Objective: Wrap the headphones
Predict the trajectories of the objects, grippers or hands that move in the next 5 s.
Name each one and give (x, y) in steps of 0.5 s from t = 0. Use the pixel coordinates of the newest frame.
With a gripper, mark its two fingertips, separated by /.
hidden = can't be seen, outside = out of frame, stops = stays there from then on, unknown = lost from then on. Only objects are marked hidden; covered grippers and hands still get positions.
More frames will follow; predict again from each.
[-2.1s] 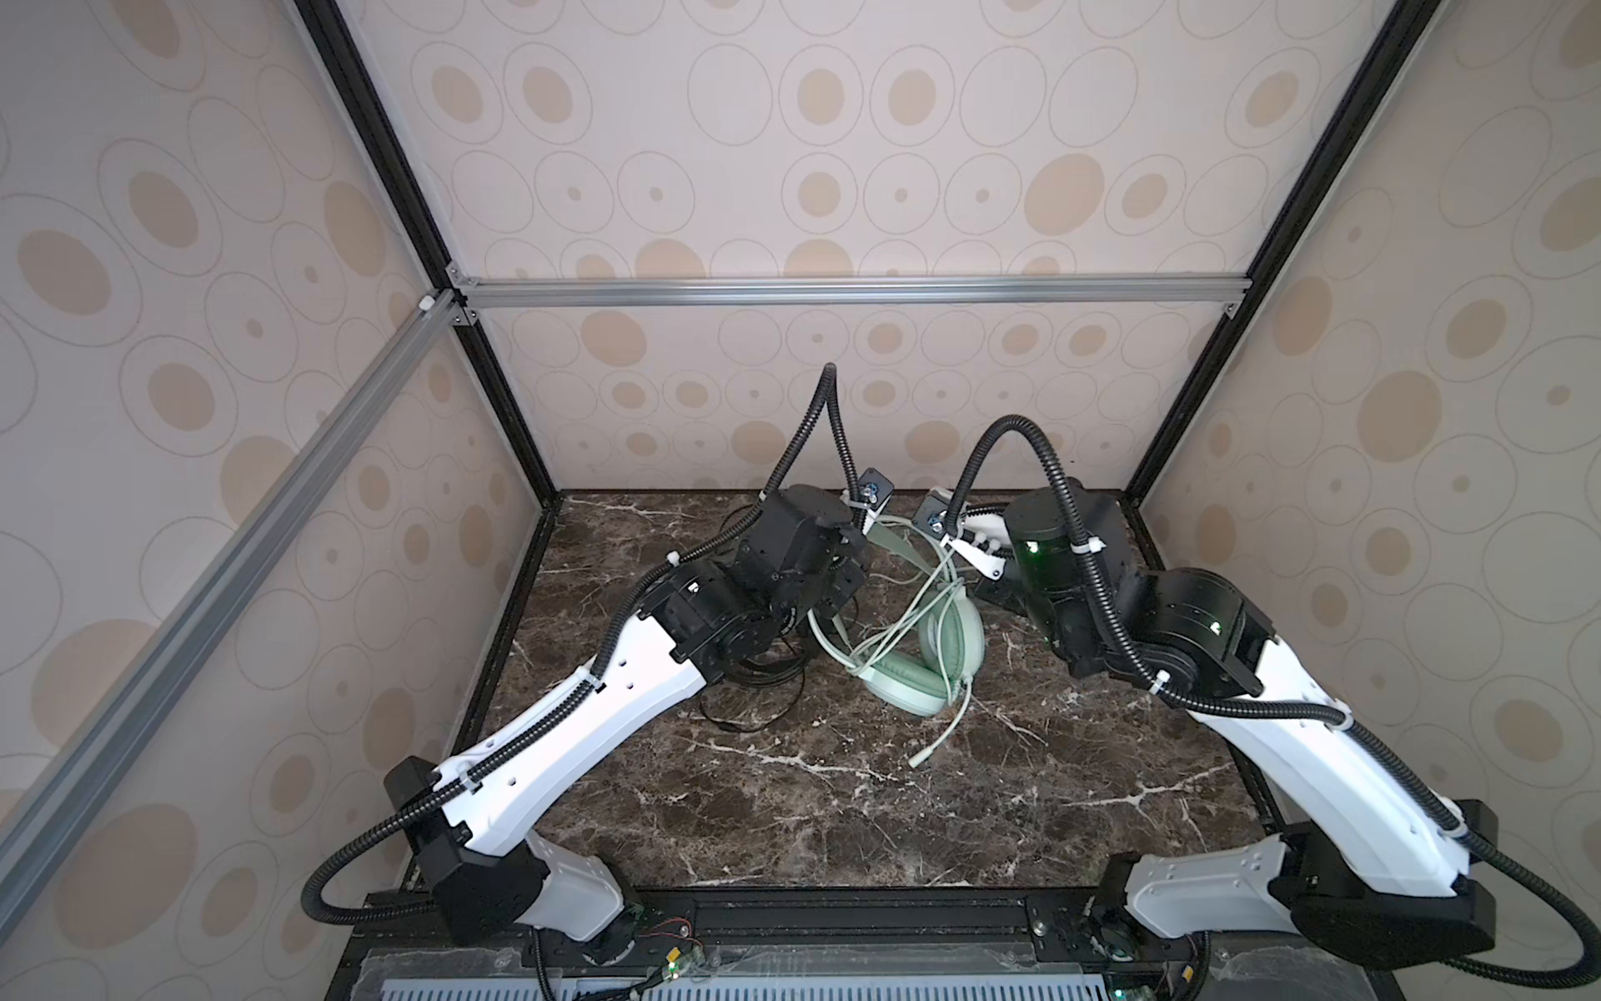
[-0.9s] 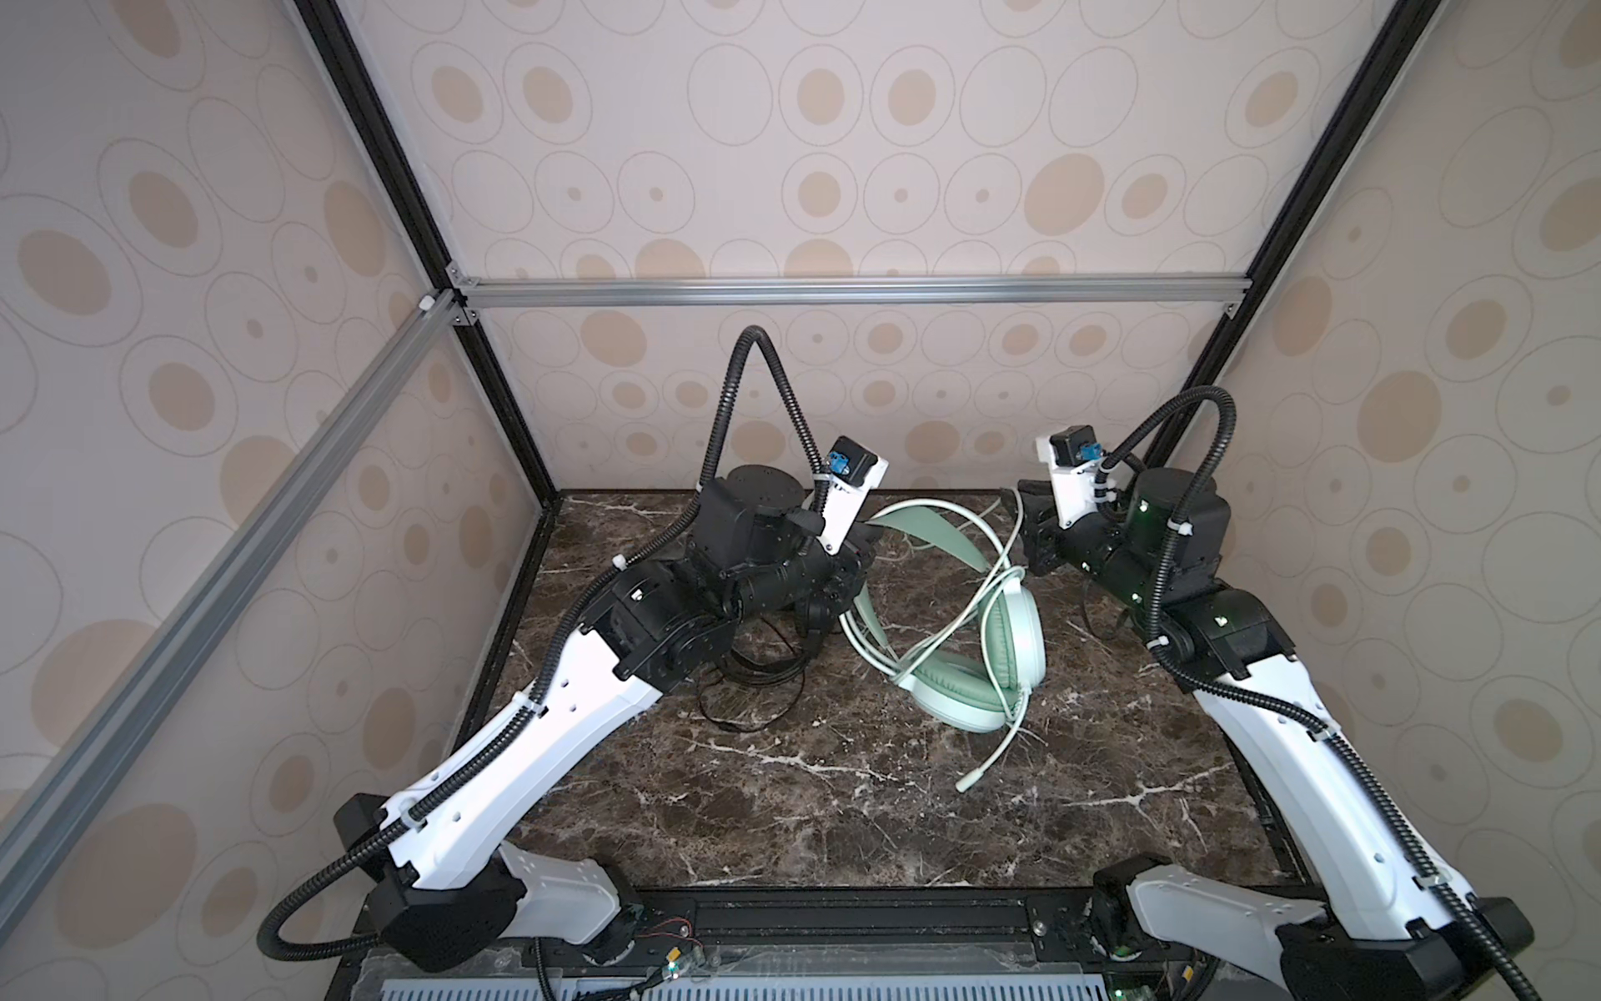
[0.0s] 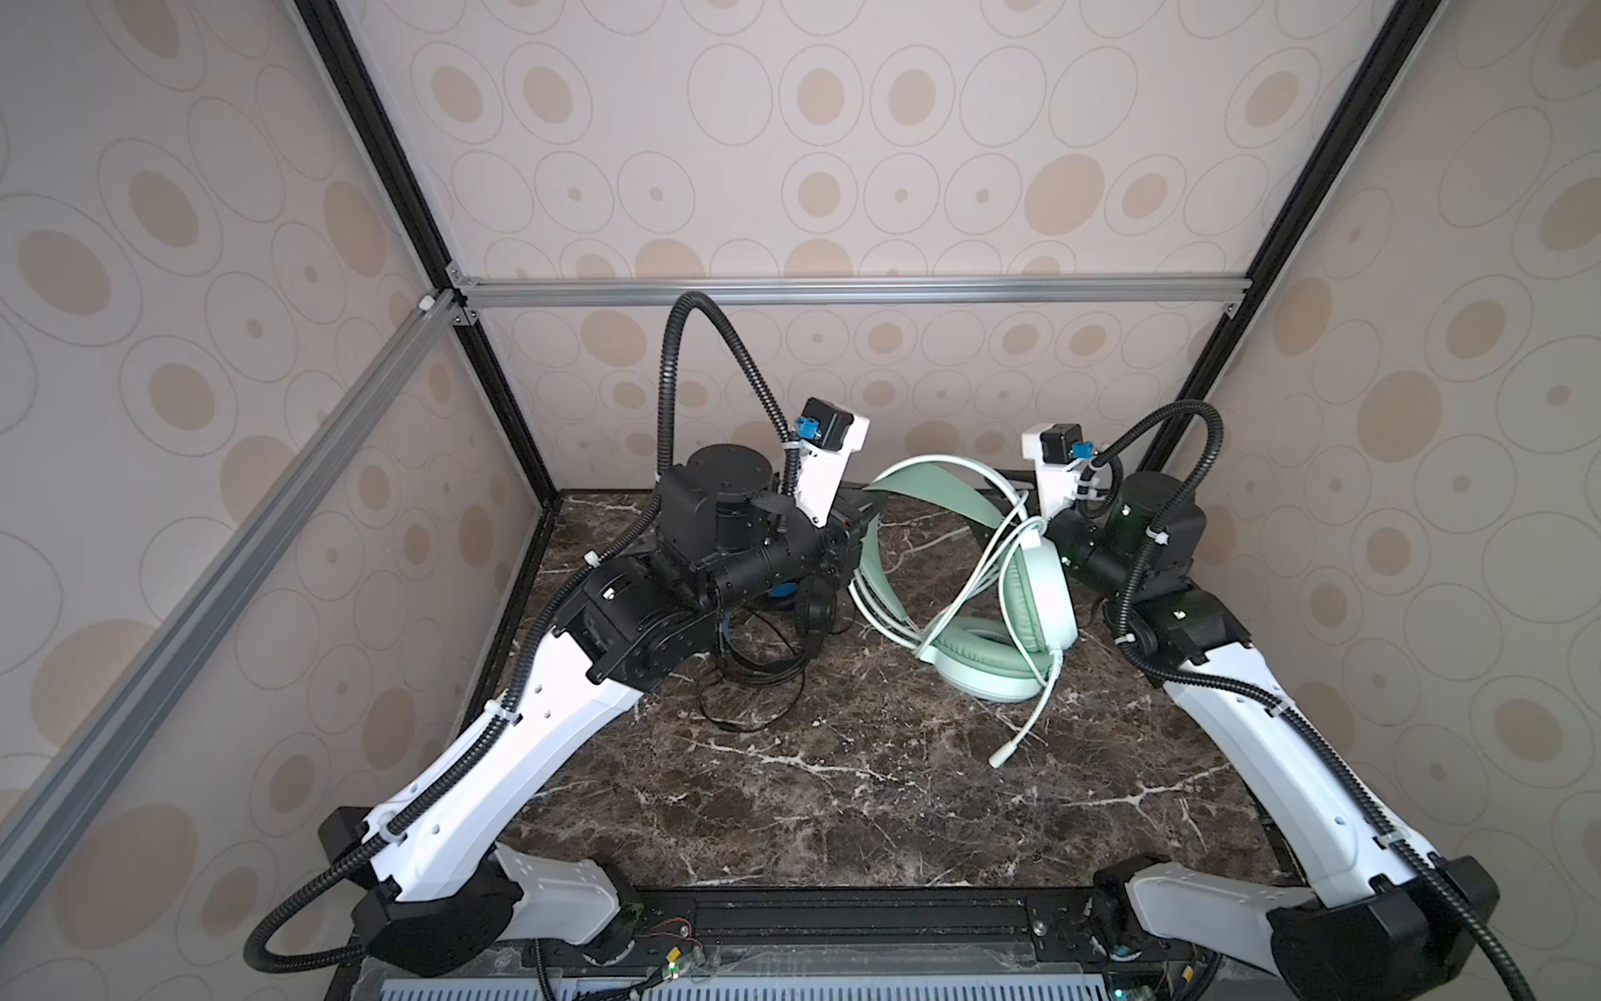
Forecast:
mint green headphones: (971, 586) (976, 560) (981, 540) (985, 522) (981, 485) (971, 457) (975, 423) (978, 403) (951, 395) (926, 408) (916, 435)
left gripper: (886, 500)/(873, 516) (893, 473)/(881, 488) (895, 455)/(883, 470) (893, 441)/(883, 456) (877, 417)/(867, 432) (855, 399)/(849, 416) (858, 377)/(855, 394) (862, 369)/(860, 386) (840, 387)/(843, 404) (826, 414)/(832, 429) (823, 444)/(830, 456)
right gripper: (993, 506)/(996, 513) (928, 488)/(928, 497) (902, 484)/(902, 494) (891, 485)/(891, 495) (944, 443)/(947, 453) (1039, 480)/(1042, 490) (1027, 551)/(1029, 561) (993, 588)/(995, 596) (982, 605)/(985, 612) (979, 625)/(983, 633) (962, 641)/(967, 648)

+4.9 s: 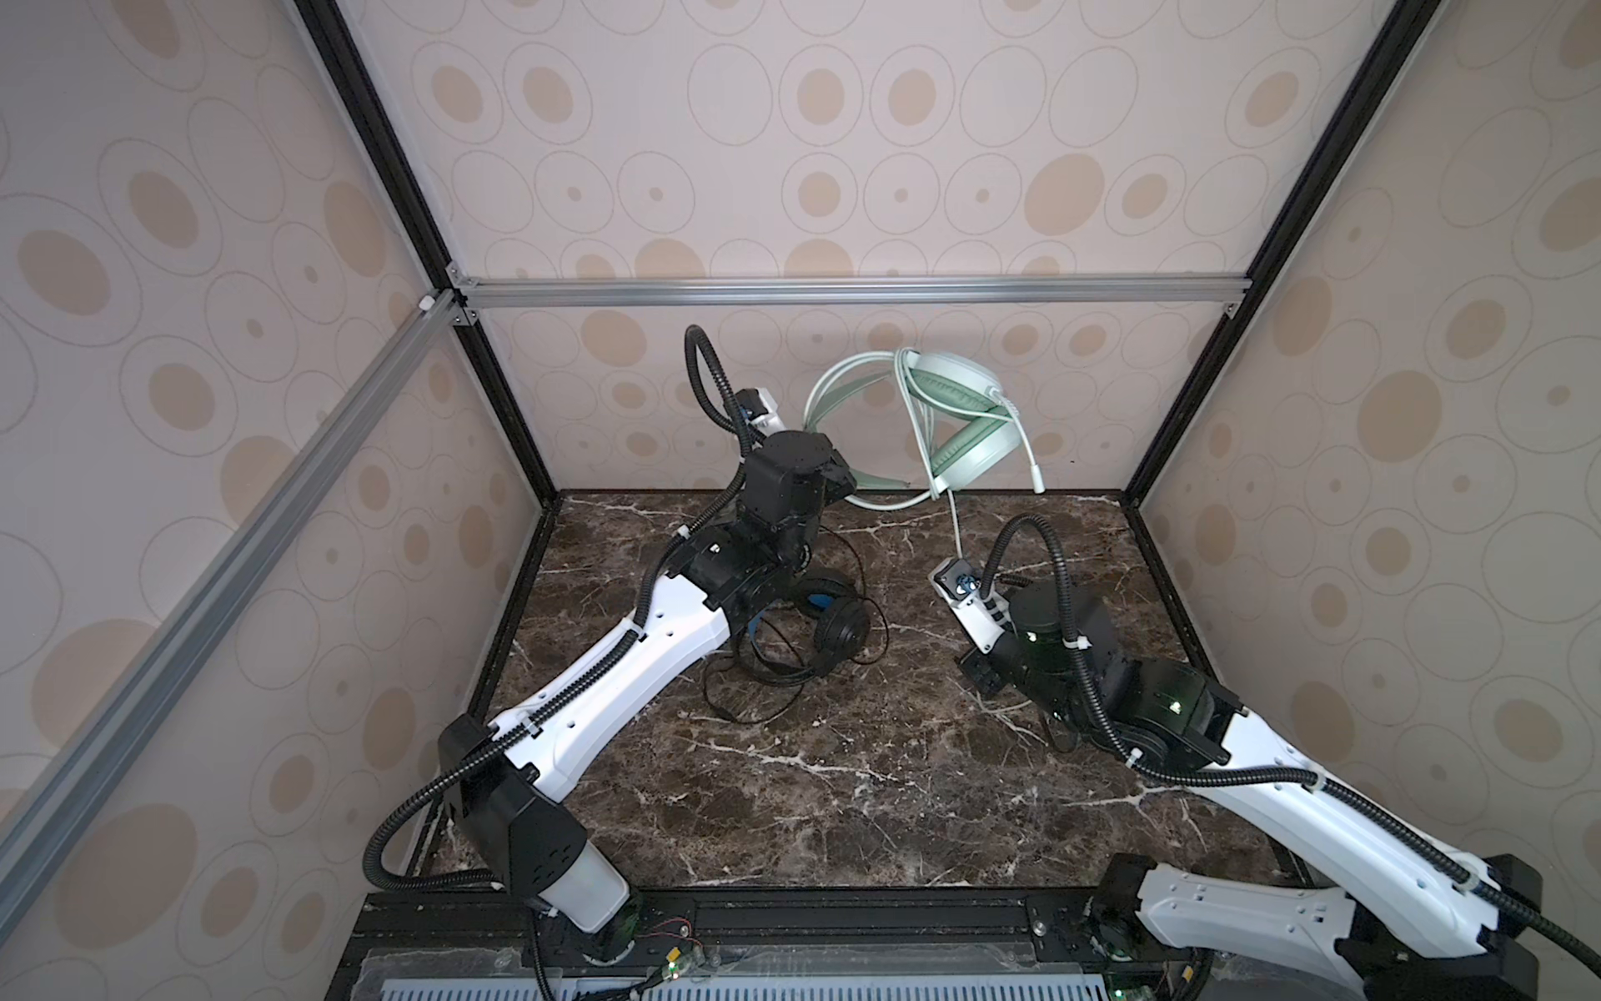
mint green headphones: (916, 428) (918, 483) (901, 498) (903, 498) (921, 526) (918, 559) (908, 617) (910, 634) (922, 630) (942, 584) (958, 541)
left gripper: (821, 438)/(828, 450) (838, 483)/(843, 495) (833, 493)/(841, 503) (838, 490)/(843, 503) (864, 498)/(857, 511) (864, 520)/(853, 532) (856, 558)/(844, 570) (860, 568)/(847, 580) (864, 561)/(852, 575) (862, 504)/(851, 519) (873, 454)/(862, 471)
right gripper: (963, 643)/(968, 651) (953, 626)/(961, 631) (963, 636)/(971, 641) (981, 646)/(988, 651) (983, 619)/(991, 624) (974, 606)/(981, 612) (982, 580)/(989, 592) (1012, 541)/(1030, 573) (1038, 531)/(1056, 584) (1041, 595)/(1053, 642) (1021, 643)/(1035, 690)

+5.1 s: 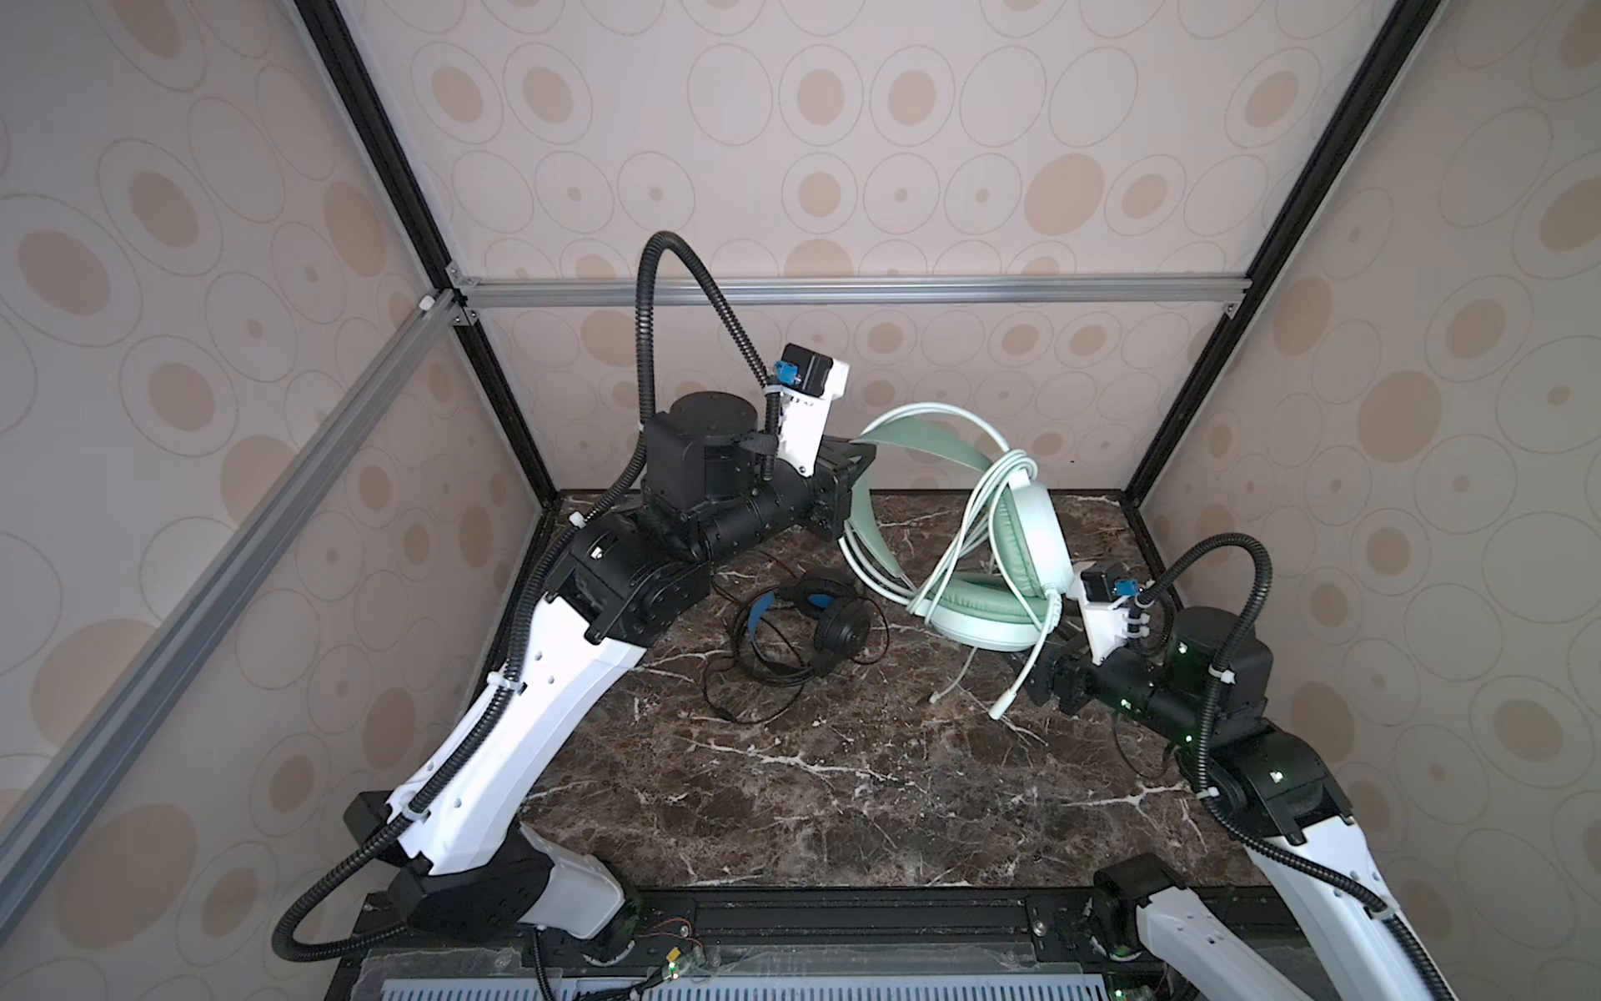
mint green headphones: (961, 533) (973, 516) (981, 511) (989, 506) (993, 497) (993, 495) (995, 493) stops
left gripper: (876, 445)/(866, 463) (883, 429)/(873, 444) (890, 424)/(880, 439) (897, 417)/(887, 432) (898, 407)/(888, 424) (898, 405)/(888, 423) stops
right gripper: (1016, 651)/(1031, 698) (989, 654)/(1010, 706) (983, 650)/(1006, 702) (983, 648)/(1008, 701) (983, 648)/(1006, 707) (981, 650)/(984, 698) (979, 647)/(968, 690) (977, 646)/(961, 685) (976, 648)/(958, 685) stops

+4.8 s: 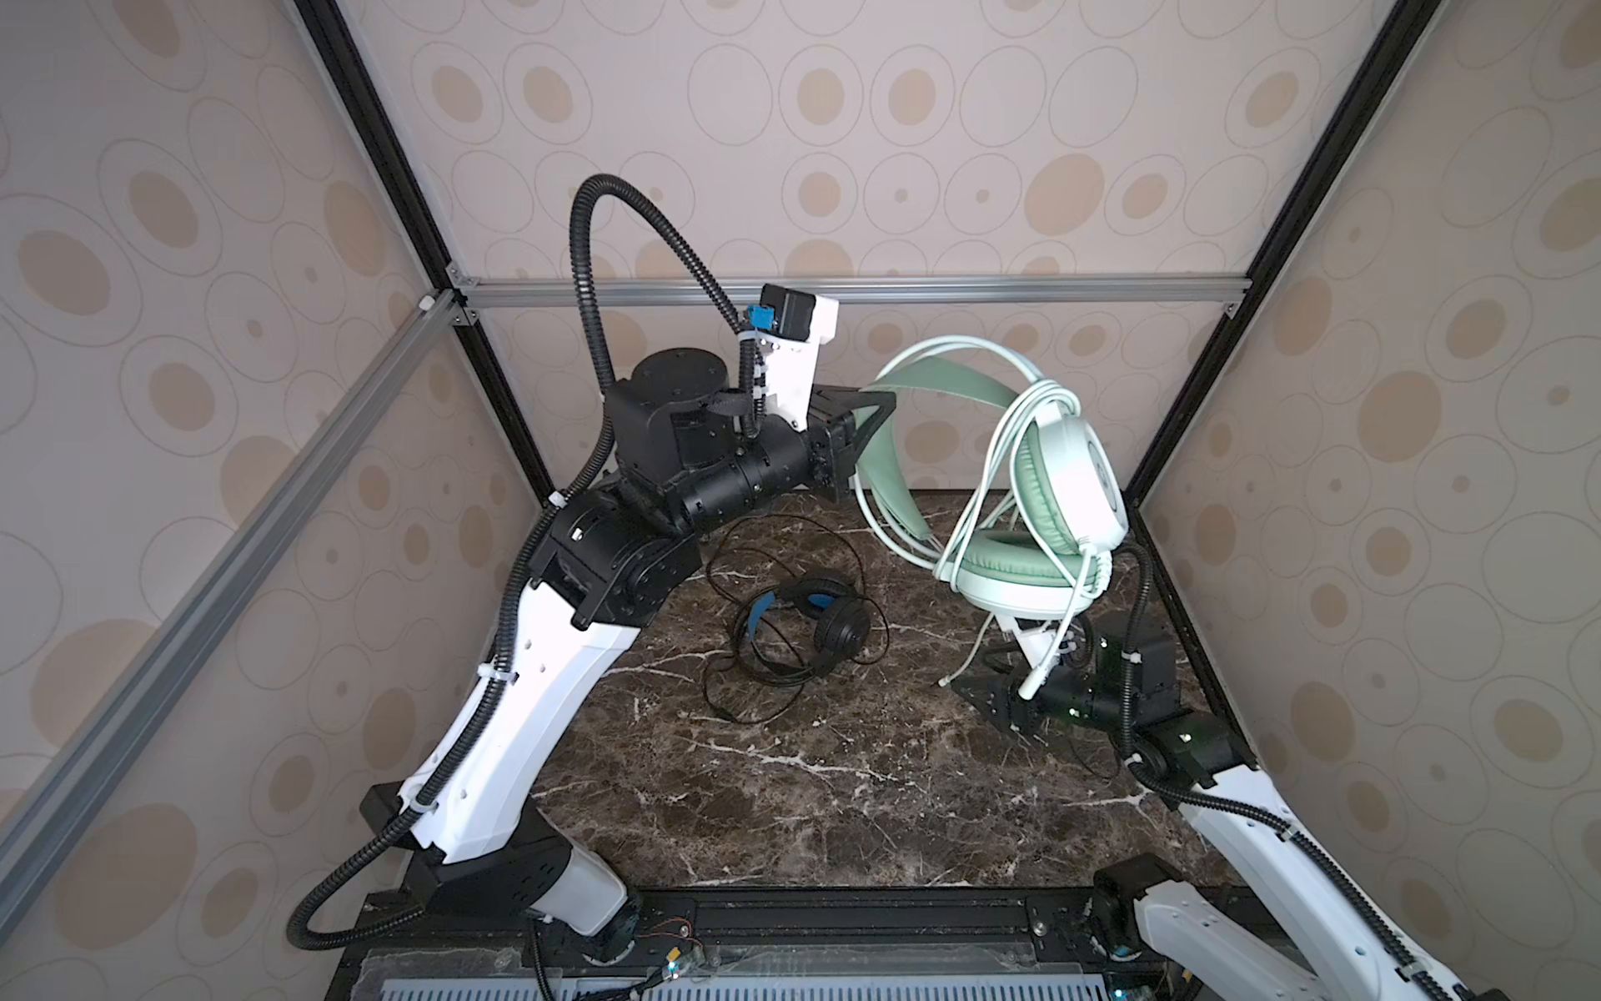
mint green headphones: (996, 483) (996, 481) (994, 479) (987, 475) (976, 470) (962, 465) (931, 460) (909, 492) (908, 581) (912, 623) (916, 641)
left gripper: (896, 393)/(886, 410) (896, 393)/(886, 410) (894, 393)/(884, 409) (885, 401)/(876, 416) (871, 415)/(865, 430) (857, 431)/(853, 445) (840, 457)/(842, 470) (835, 489)/(838, 501) (850, 556)/(842, 566) (859, 585)/(847, 595) (861, 596)/(848, 606)
right gripper: (976, 651)/(953, 691) (965, 654)/(941, 689) (953, 668)/(939, 687) (952, 666)/(946, 676) (960, 651)/(954, 659) (964, 640)/(960, 648) (958, 651)/(955, 659) (948, 646)/(946, 654) (922, 643)/(923, 651) (888, 683)/(892, 691) (901, 668)/(906, 676)

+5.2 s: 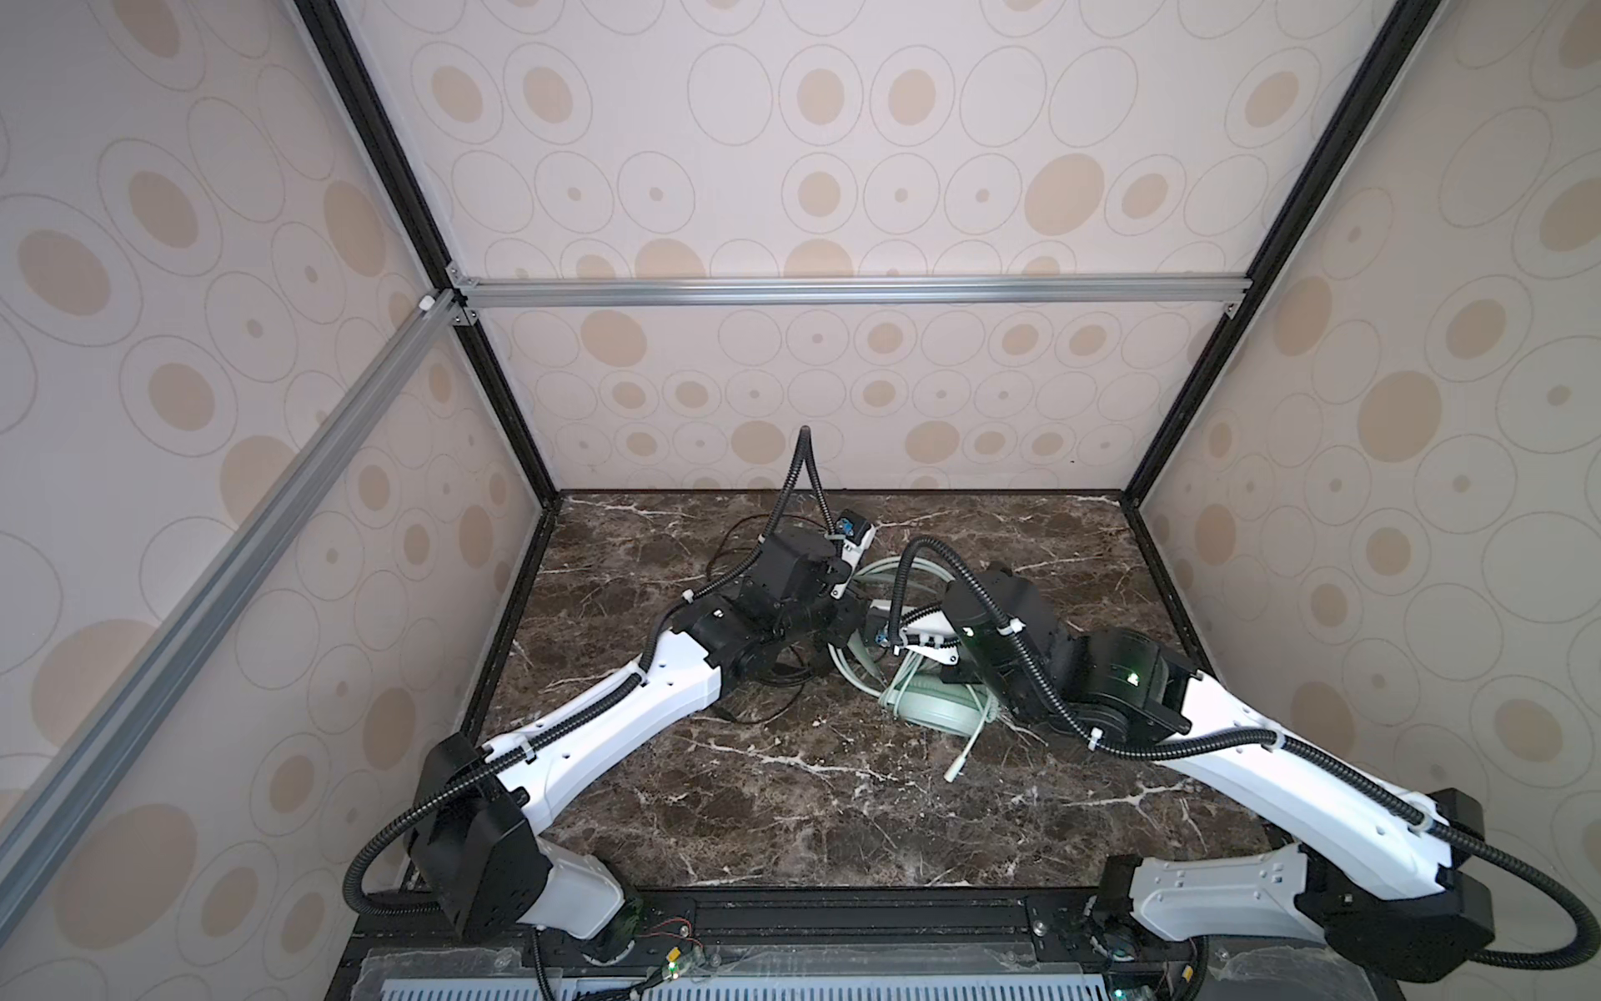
mint green headphones: (918, 648) (915, 661) (912, 672) (910, 681) (908, 691) (916, 674) (950, 629) (976, 585) stops
left gripper: (861, 601)/(848, 611) (861, 610)/(848, 620) (861, 616)/(848, 626) (863, 622)/(850, 632) (868, 628)/(853, 638) (874, 609)/(859, 619) (903, 573)/(891, 583) (932, 549)/(922, 559) (934, 555)/(923, 565) (941, 556)/(921, 576) (919, 537)/(888, 566)
right gripper: (910, 656)/(916, 663) (938, 659)/(943, 666) (961, 665)/(966, 673) (968, 667)/(977, 682) (973, 666)/(988, 693) (990, 643)/(1013, 677) (1000, 606)/(1023, 648) stops

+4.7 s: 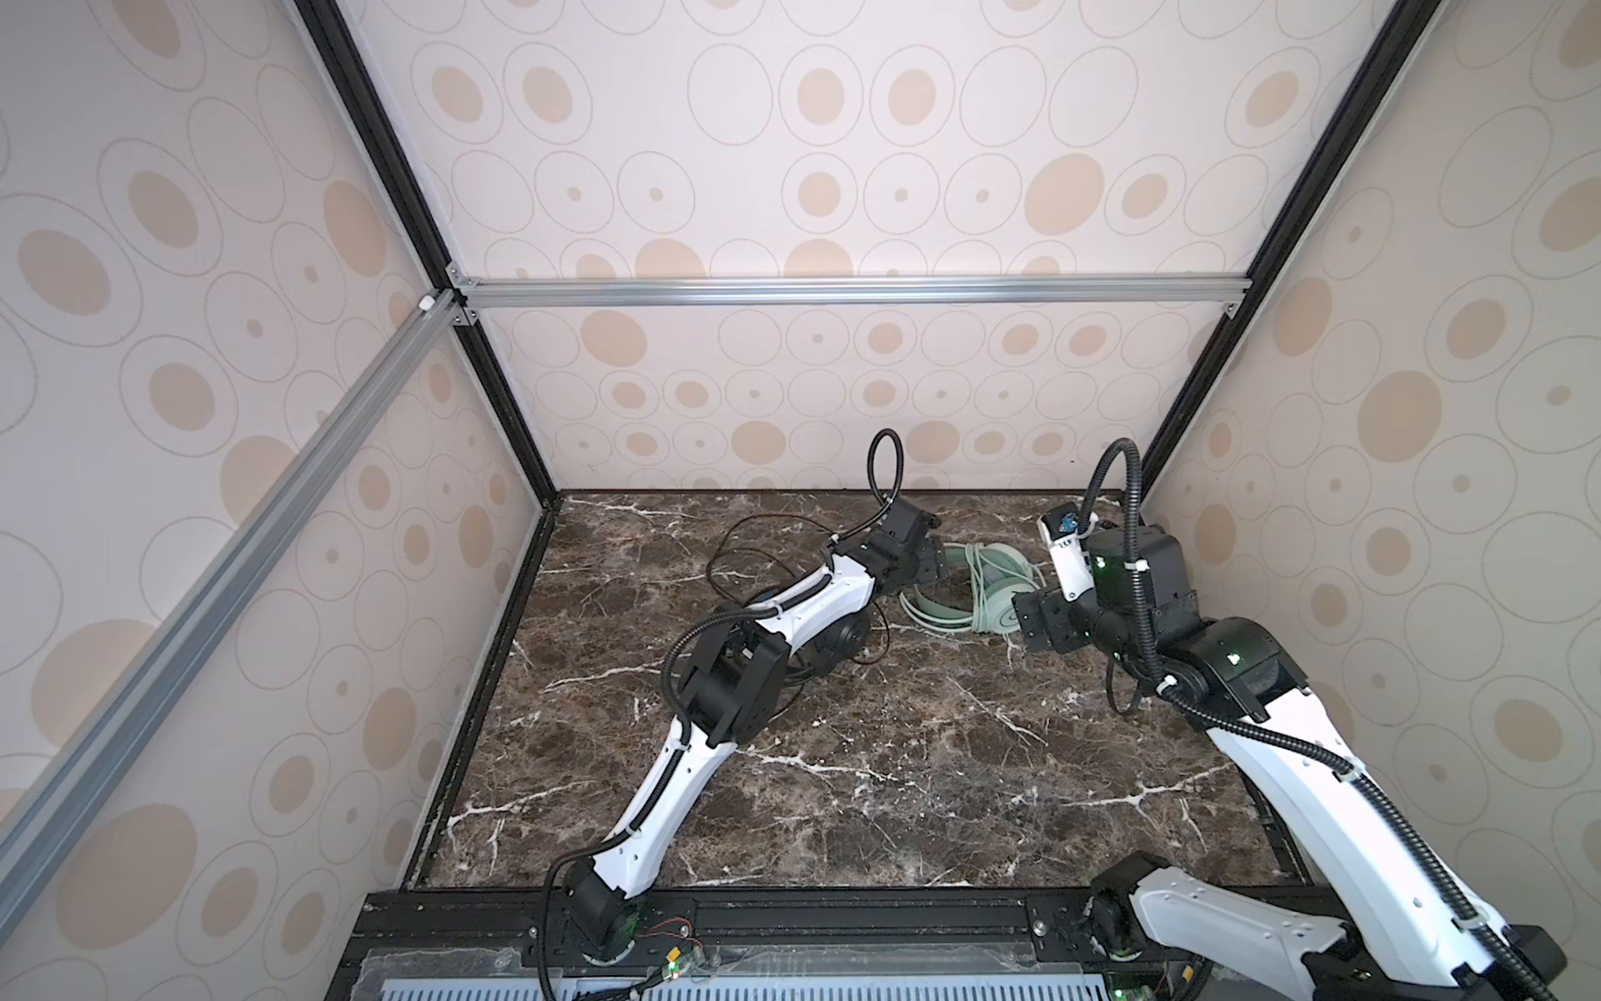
black and blue headphones: (803, 626) (803, 626) (803, 626) (803, 626) (806, 626) (818, 629) (825, 605) (839, 544) (855, 487) (873, 444) (882, 421)
left gripper: (946, 551)/(918, 581) (901, 528)/(868, 556) (800, 618)/(768, 643) (780, 642)/(750, 667) (779, 643)/(759, 660) (779, 633)/(769, 644) (769, 596)/(760, 607) (766, 529)/(760, 542) (767, 466)/(764, 481) (781, 421)/(774, 438) (787, 401)/(779, 418)
right gripper: (1013, 598)/(1028, 651) (1008, 601)/(1028, 651) (991, 621)/(1011, 667) (983, 631)/(1005, 676) (981, 636)/(1005, 683) (984, 641)/(1007, 690) (975, 629)/(991, 679) (950, 588)/(941, 637) (926, 554)/(900, 599) (905, 547)/(894, 572) (889, 552)/(885, 564)

